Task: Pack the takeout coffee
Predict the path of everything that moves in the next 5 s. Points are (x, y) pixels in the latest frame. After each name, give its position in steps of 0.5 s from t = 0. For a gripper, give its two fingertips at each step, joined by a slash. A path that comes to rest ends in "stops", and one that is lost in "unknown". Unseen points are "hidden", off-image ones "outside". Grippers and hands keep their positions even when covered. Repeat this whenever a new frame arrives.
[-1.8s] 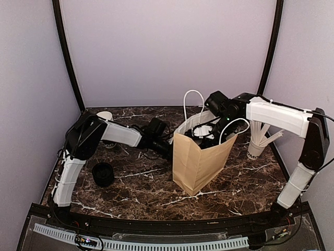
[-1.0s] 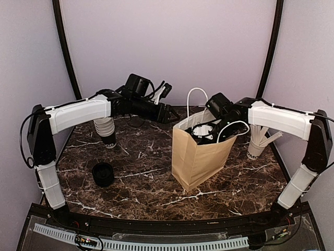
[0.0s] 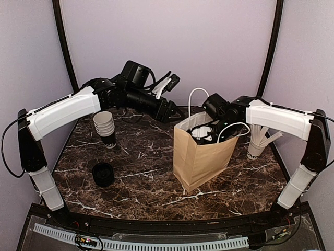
brown paper bag: (204, 149) (208, 154) (212, 159) (216, 161) (218, 160) (219, 159) (219, 159) (214, 156) (190, 139) (183, 134) (193, 143)
coffee cup with black lid: hidden hidden hidden hidden hidden (219, 167) (219, 167) hidden (192, 146) (185, 139) (195, 145)
robot's left gripper: (175, 113)/(184, 118) (177, 114)/(185, 119) (188, 110)/(196, 115) (189, 111)/(197, 115) (175, 104)/(184, 109) (191, 121)/(199, 127) (204, 128)/(208, 131) (202, 127)/(202, 128) (179, 111)/(180, 111) (175, 110)/(176, 111) (188, 132)/(188, 133)
robot's right gripper: (206, 157)/(206, 143) (208, 160)/(208, 139) (211, 151)/(210, 130) (215, 149)/(213, 127) (212, 131)/(213, 112) (208, 91)/(215, 67) (213, 97)/(221, 72) (223, 84)/(234, 63) (224, 80)/(237, 60) (222, 90)/(232, 70) (221, 94)/(231, 74)

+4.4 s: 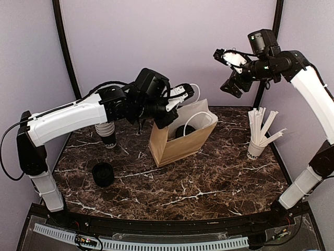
brown paper bag: (182, 133) (192, 141) (203, 157) (204, 158) (204, 164) (204, 170) (202, 172) (195, 156) (199, 148) (199, 145) (199, 145)
coffee cup with black lid: (184, 138) (194, 143) (205, 162) (206, 163) (206, 165) (207, 168) (206, 170) (204, 164) (206, 159) hidden hidden
robot's left gripper: (175, 111)/(175, 111) (187, 129)/(188, 130) (192, 137)/(192, 137) (194, 142)/(194, 143) (195, 143)/(199, 158) (194, 151)/(199, 168) (187, 139)/(194, 155) (183, 122)/(192, 136) (189, 109)/(201, 123) (189, 91)/(203, 105) (165, 85)/(180, 98)
robot's right gripper: (222, 89)/(232, 69) (221, 93)/(231, 73) (220, 96)/(229, 76) (221, 107)/(226, 86) (228, 124)/(229, 103) (227, 128)/(228, 106) (226, 127)/(227, 106) (225, 120)/(229, 100) (239, 103)/(248, 90) (257, 109)/(268, 101) (275, 119)/(282, 116)

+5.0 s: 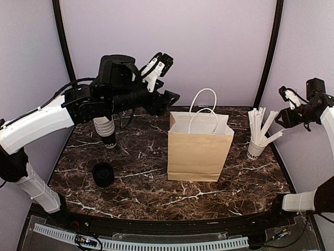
white wrapped straw: (268, 141) (268, 141) (268, 142) (268, 142) (275, 130) (288, 99) (270, 74) (236, 85) (213, 118) hidden hidden
robot's left gripper: (163, 85)/(178, 97) (157, 103)/(172, 114) (157, 102)/(172, 113) (157, 103)/(171, 114) (157, 103)/(171, 114) (165, 108)/(178, 120) (164, 103)/(178, 114) (151, 94)/(168, 105) (147, 95)/(164, 105) (146, 98)/(163, 108) (128, 94)/(147, 102)
robot's right gripper: (276, 120)/(283, 117) (282, 127)/(289, 128) (280, 128)/(288, 129) (281, 131)/(286, 132) (288, 125)/(288, 125) (310, 95)/(311, 95) (290, 70)/(290, 70) (274, 77)/(274, 77) (238, 106)/(238, 106) (196, 100)/(200, 79) (246, 84)/(260, 73)

